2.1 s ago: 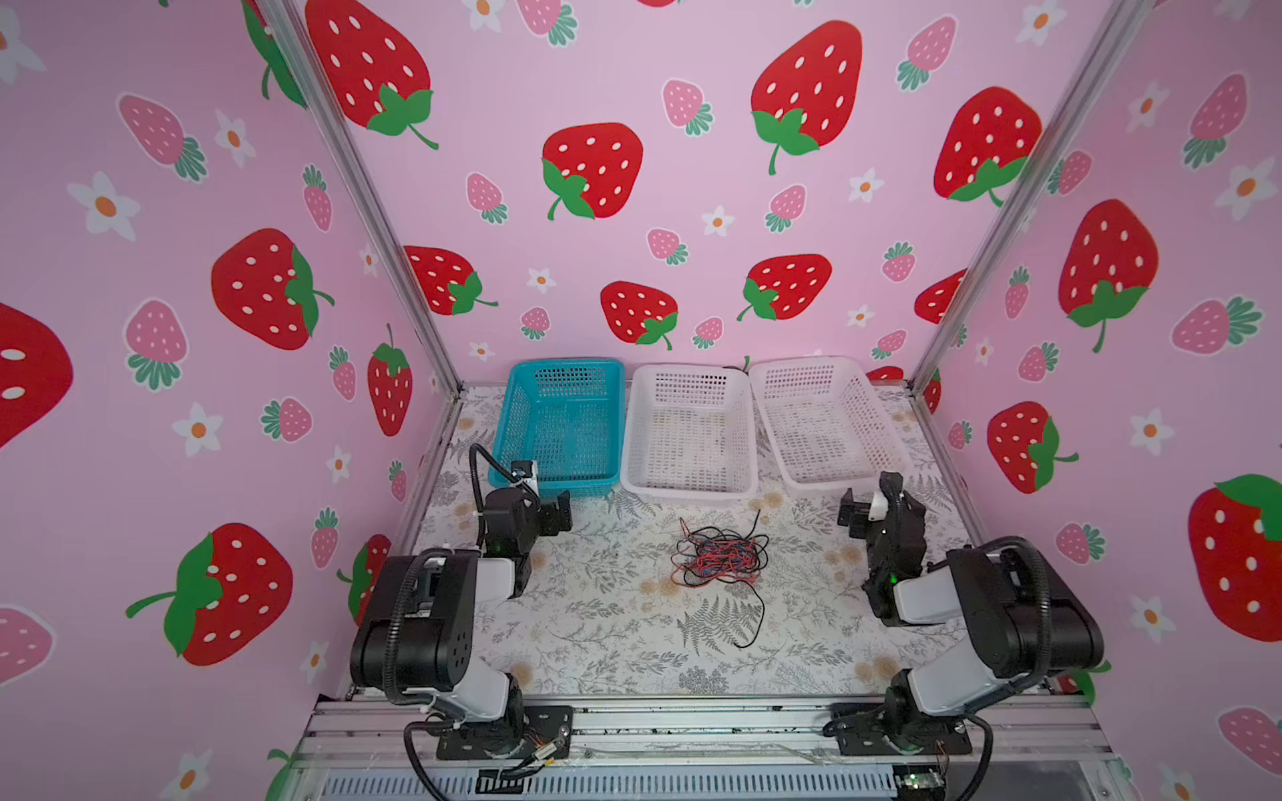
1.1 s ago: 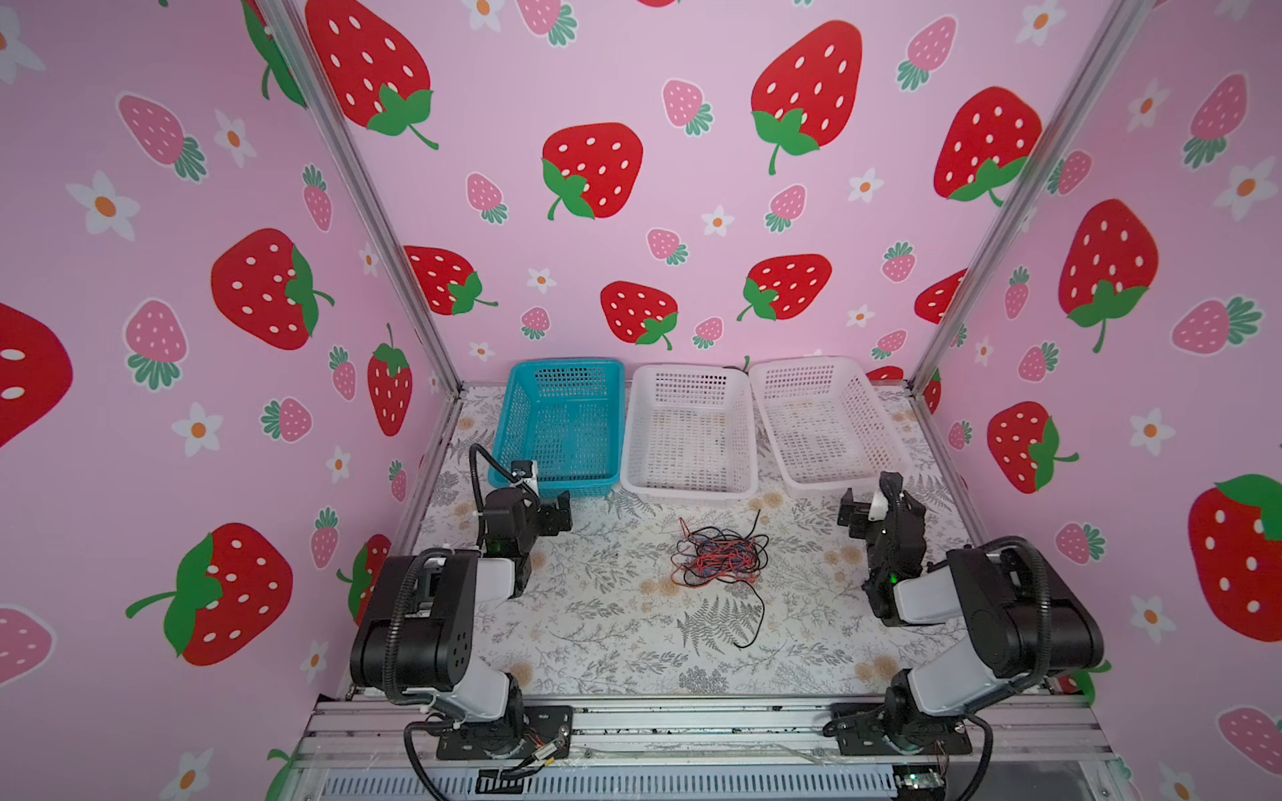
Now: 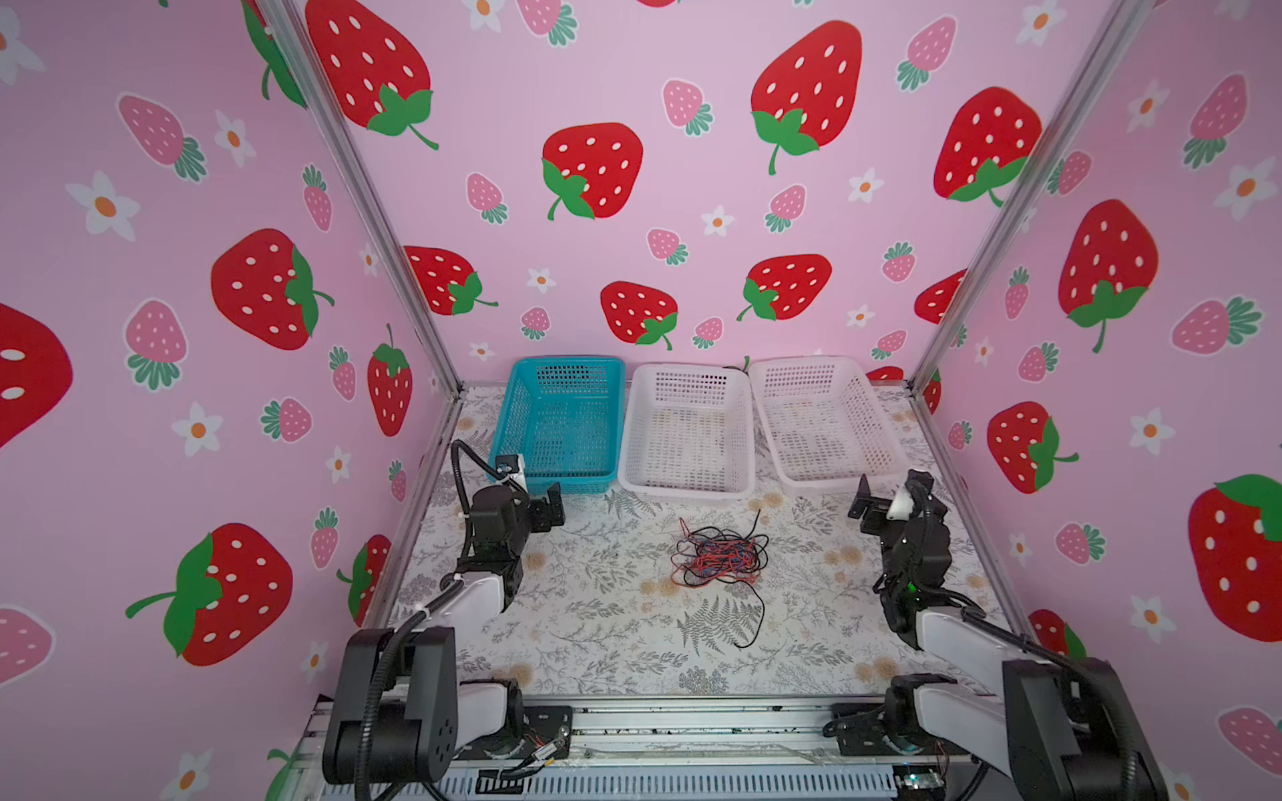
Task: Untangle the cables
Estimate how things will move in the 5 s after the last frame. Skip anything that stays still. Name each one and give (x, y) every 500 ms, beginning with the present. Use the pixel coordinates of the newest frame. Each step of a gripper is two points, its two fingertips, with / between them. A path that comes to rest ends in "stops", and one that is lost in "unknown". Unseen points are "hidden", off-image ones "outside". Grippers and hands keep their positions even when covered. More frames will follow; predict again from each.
tangled bundle of cables: (721, 559) (721, 559) (721, 559) (721, 559) (710, 560) (695, 580) (693, 593) (692, 593) (682, 595) (660, 596) (658, 587)
red cable: (725, 557) (725, 557) (725, 557) (725, 557) (712, 560) (695, 579) (695, 591) (694, 591) (685, 591) (663, 594) (662, 584)
black cable: (727, 569) (727, 569) (727, 569) (727, 569) (717, 570) (707, 588) (705, 603) (704, 602) (696, 601) (672, 602) (667, 590)
robot's left gripper: (510, 489)/(557, 487) (485, 485)/(533, 468) (517, 524)/(552, 497) (542, 570)/(578, 543) (567, 584)/(610, 564) (612, 588)/(654, 575) (649, 607)/(687, 603) (669, 606)/(685, 604) (663, 600)/(667, 600) (640, 607)/(641, 607) (644, 595)/(645, 595)
robot's right gripper: (864, 476)/(916, 488) (819, 474)/(854, 486) (745, 519)/(767, 512) (735, 557)/(751, 549) (727, 557)/(731, 555) (707, 582)/(708, 581) (703, 592)/(703, 592) (702, 592)/(703, 592) (706, 582)/(708, 578) (705, 589)/(712, 578) (669, 604)/(676, 602)

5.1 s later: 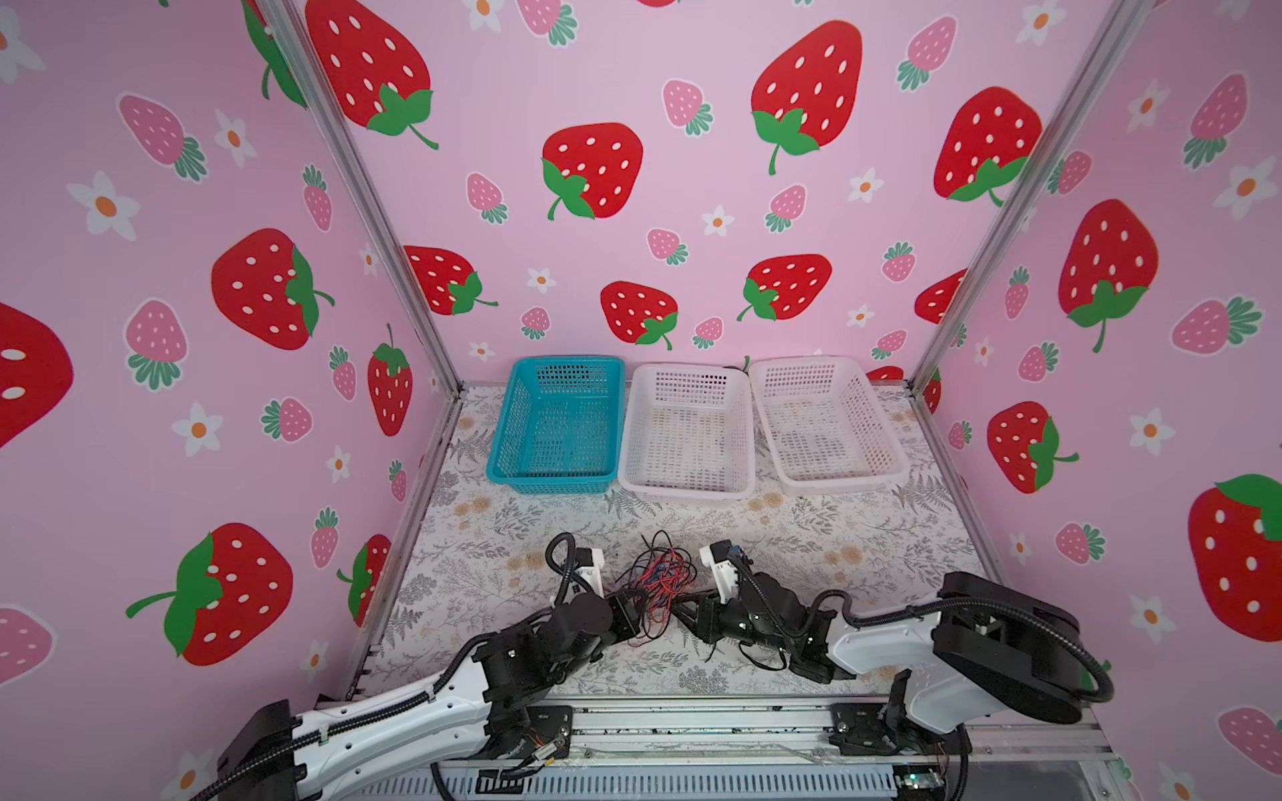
tangled bundle of cables: (659, 585) (663, 576) (673, 587) (671, 600) (667, 609) (670, 611) (672, 613) (673, 606) (682, 606) (679, 611) (670, 620)
red cable: (663, 581) (666, 573) (675, 586) (671, 597) (666, 603) (670, 605) (673, 607) (676, 598) (688, 598) (686, 604) (676, 614)
black cable: (667, 587) (668, 577) (678, 587) (678, 601) (676, 611) (680, 613) (683, 615) (685, 604) (694, 606) (692, 614) (683, 624)
robot's left gripper: (646, 594)/(646, 593) (649, 590)/(649, 590) (633, 600)/(633, 600) (627, 611)/(628, 611) (636, 610)/(636, 610) (646, 611)/(646, 611) (648, 611)/(649, 611) (642, 607)/(642, 607) (634, 613)/(634, 613) stops
robot's right gripper: (668, 604)/(674, 603) (670, 581)/(671, 581) (714, 589)/(715, 589) (735, 598)/(736, 598) (715, 587)/(731, 573) (683, 605)/(699, 592) (678, 591)/(685, 587) (694, 575)/(695, 575) (733, 577)/(734, 576) (741, 573)/(750, 568) (692, 598)/(701, 593)

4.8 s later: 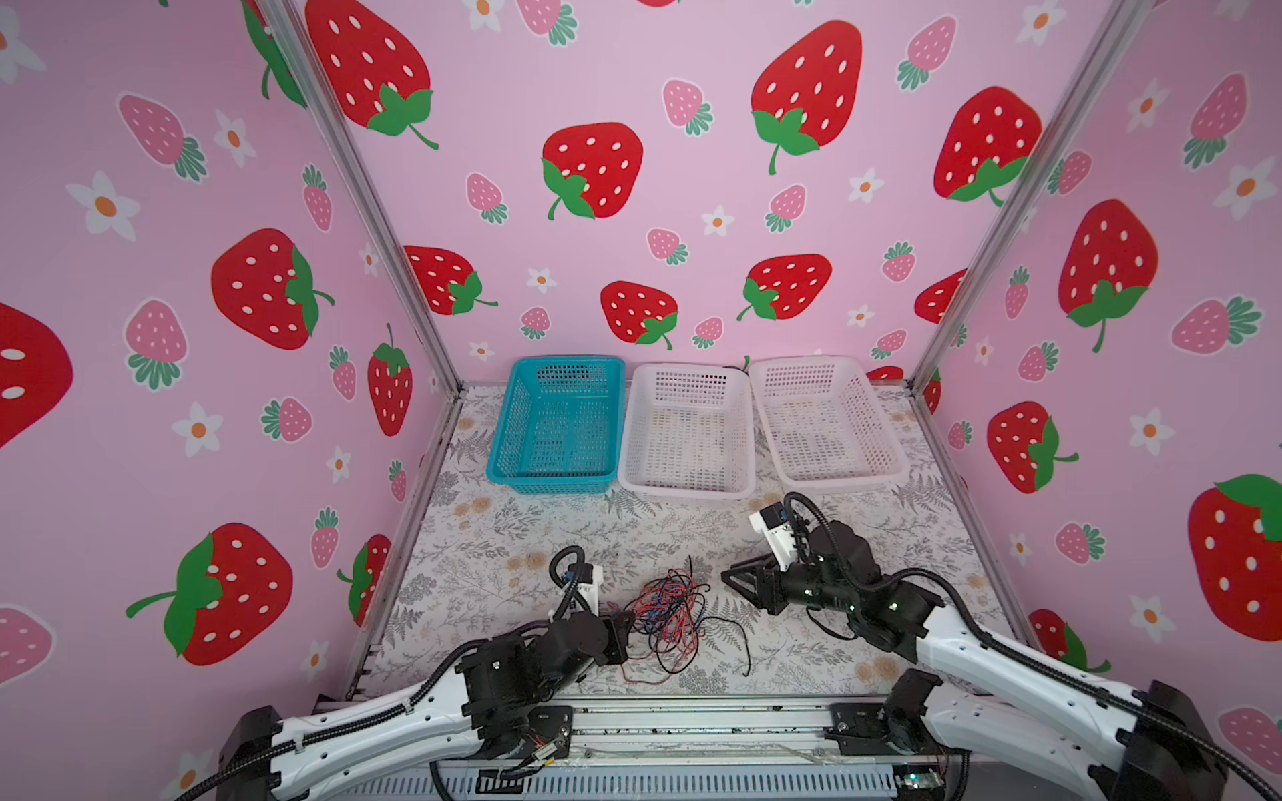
tangled bundle of cables: (669, 617) (672, 623) (673, 629) (676, 634) (683, 634) (681, 637) (687, 633) (709, 599) (722, 582) (708, 590) (694, 609)
red cable: (675, 611) (678, 617) (678, 623) (680, 625) (686, 624) (687, 627) (693, 621) (725, 584) (751, 566) (740, 572) (717, 595)
black cable: (683, 621) (684, 627) (686, 633) (690, 637) (695, 637) (695, 639) (699, 635) (719, 593) (734, 576) (722, 586) (697, 609)
robot's left gripper: (633, 616)/(633, 616) (640, 619)/(641, 619) (647, 622)/(648, 623) (648, 624)/(649, 624) (652, 623)/(653, 623) (657, 630)/(657, 630) (656, 630)/(656, 630) (653, 623)/(653, 623) (637, 622)/(637, 622) (620, 623)/(621, 622) (626, 625)/(627, 625)
robot's right gripper: (721, 579)/(729, 574) (673, 589)/(684, 582) (674, 597)/(686, 589) (674, 601)/(674, 601) (711, 568)/(711, 568) (706, 603)/(718, 595) (714, 599)/(715, 599) (762, 539)/(762, 538) (809, 518)/(810, 518) (802, 532)/(805, 532) (734, 582)/(748, 571)

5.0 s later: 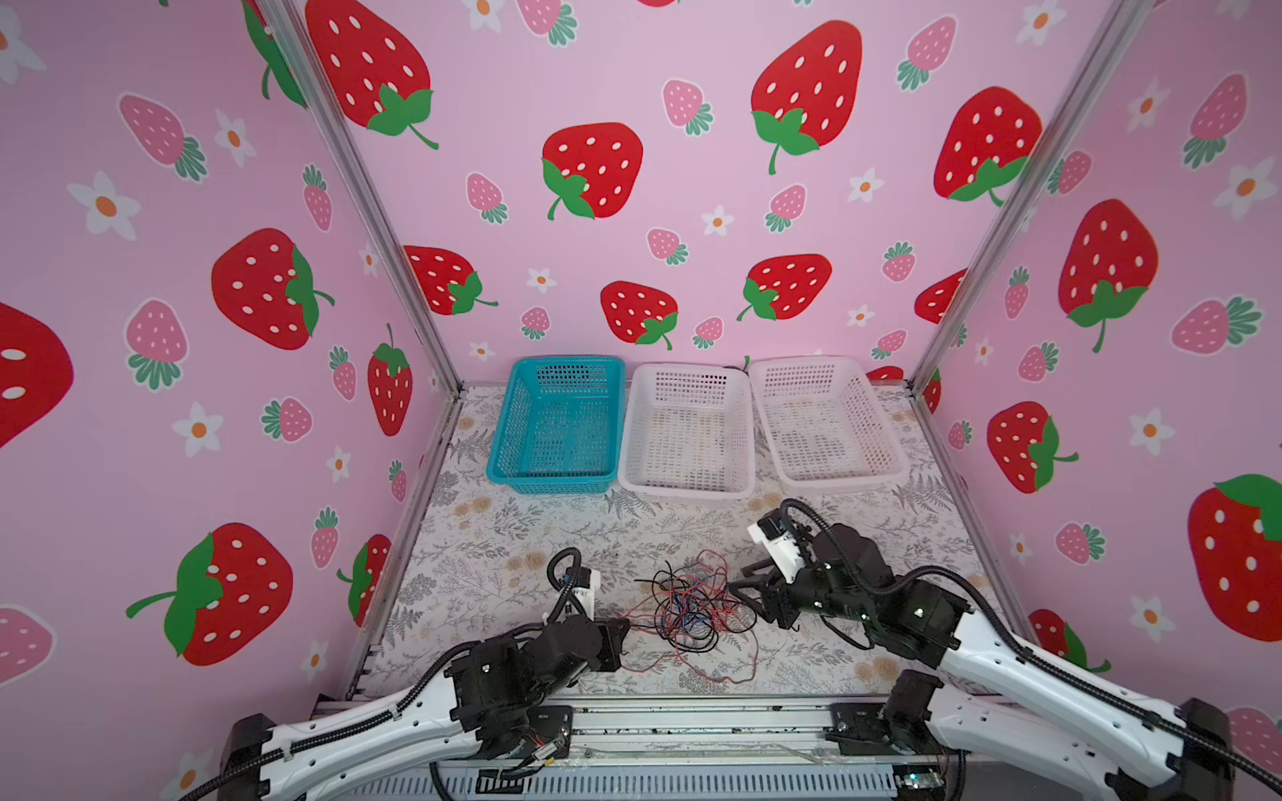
tangled bundle of cables: (693, 611) (692, 614) (693, 612) (700, 602) (706, 599) (699, 609) (699, 605) (707, 597) stops
red cable: (715, 597) (714, 600) (716, 596) (732, 566) (770, 519) (805, 481) (831, 438) (834, 404) (838, 391) (818, 409) (806, 425)
black cable: (695, 611) (693, 615) (693, 613) (700, 600) (709, 595) (706, 605) (707, 601) (717, 593) stops
robot's left gripper: (628, 624)/(628, 624) (634, 622)/(634, 622) (640, 624)/(640, 624) (635, 630)/(636, 630) (624, 640)/(624, 640) (612, 640)/(613, 640) (613, 627)/(613, 627) (644, 592)/(645, 592) (664, 582)/(665, 583) (656, 579)/(657, 579) (652, 577)/(653, 578)
robot's right gripper: (729, 587)/(742, 575) (701, 592)/(716, 579) (696, 574)/(702, 569) (742, 531)/(742, 531) (831, 464)/(831, 464) (882, 440)/(882, 440) (895, 394)/(896, 394) (849, 370)/(849, 370) (852, 349)/(853, 349) (821, 374)/(821, 374) (815, 387)/(822, 390)

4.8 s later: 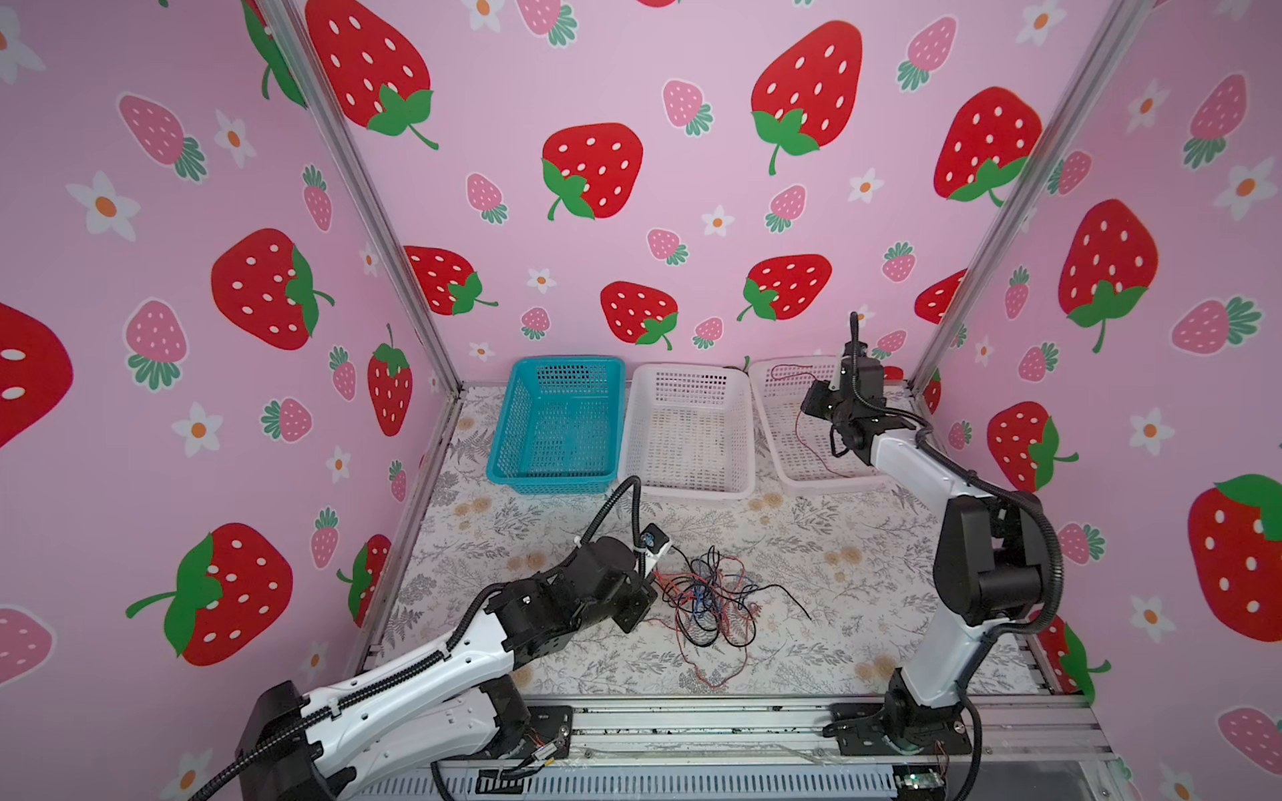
tangled bundle of cables: (711, 603) (711, 603) (712, 605) (713, 608) (715, 611) (725, 594) (742, 563) (720, 595) (707, 606) stops
black cable: (721, 599) (721, 599) (722, 601) (724, 604) (726, 607) (737, 587) (755, 555) (735, 597) (722, 611) stops
robot's left gripper: (653, 577)/(653, 578) (652, 578)/(653, 579) (662, 576)/(663, 576) (667, 583)/(668, 583) (672, 591)/(672, 591) (668, 593)/(668, 593) (657, 595)/(657, 595) (654, 597)/(654, 597) stops
robot's right gripper: (816, 388)/(816, 388) (817, 379)/(836, 390) (783, 428)/(800, 434) (751, 566)/(765, 562) (737, 576)/(751, 571) (763, 542)/(764, 542) (838, 486)/(838, 486) (822, 508)/(831, 509) (747, 563)/(761, 553) (737, 611)/(751, 605) (735, 602)/(745, 604)

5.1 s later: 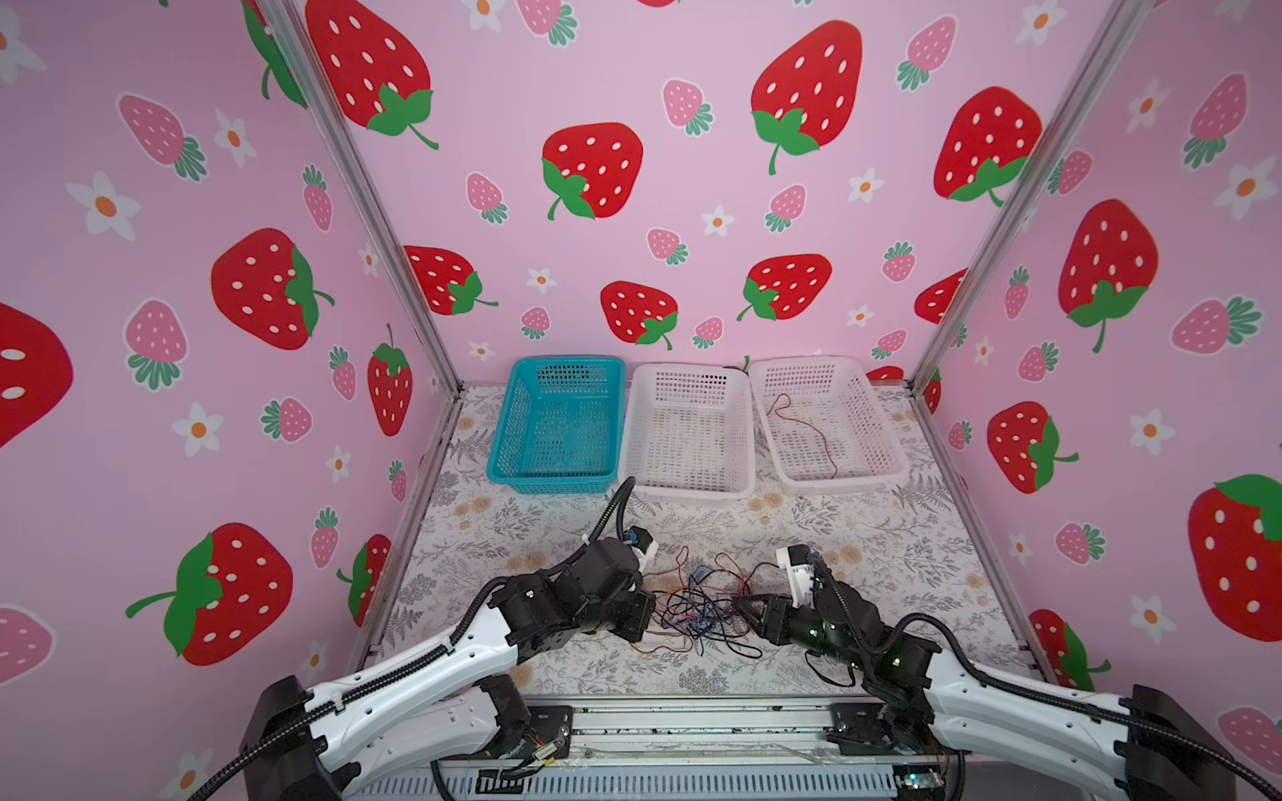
tangled bundle of cables: (703, 607) (701, 607) (697, 607) (695, 597) (709, 593) (717, 581) (713, 605) (711, 609) (707, 611) (705, 611) (708, 601)
black cable: (717, 613) (717, 613) (717, 609) (729, 579) (765, 545) (739, 527) (721, 573) (721, 603) (713, 613) (711, 613) (714, 599)
robot's left gripper: (653, 607)/(654, 607) (650, 612)/(651, 613) (648, 615)/(649, 615) (630, 632)/(630, 632) (635, 625)/(636, 625) (644, 617)/(645, 617) (631, 615)/(651, 617) (638, 611)/(659, 614) (637, 608)/(658, 611) (634, 611)/(655, 614) (643, 606)/(663, 608)
robot's right gripper: (733, 601)/(741, 603) (731, 598)/(738, 600) (740, 592)/(740, 592) (796, 524)/(796, 524) (848, 458)/(849, 458) (802, 412)/(803, 412) (729, 490)/(729, 490) (721, 565)/(736, 554) (757, 627)/(777, 617) (748, 659)/(766, 647) (737, 615)/(738, 614)

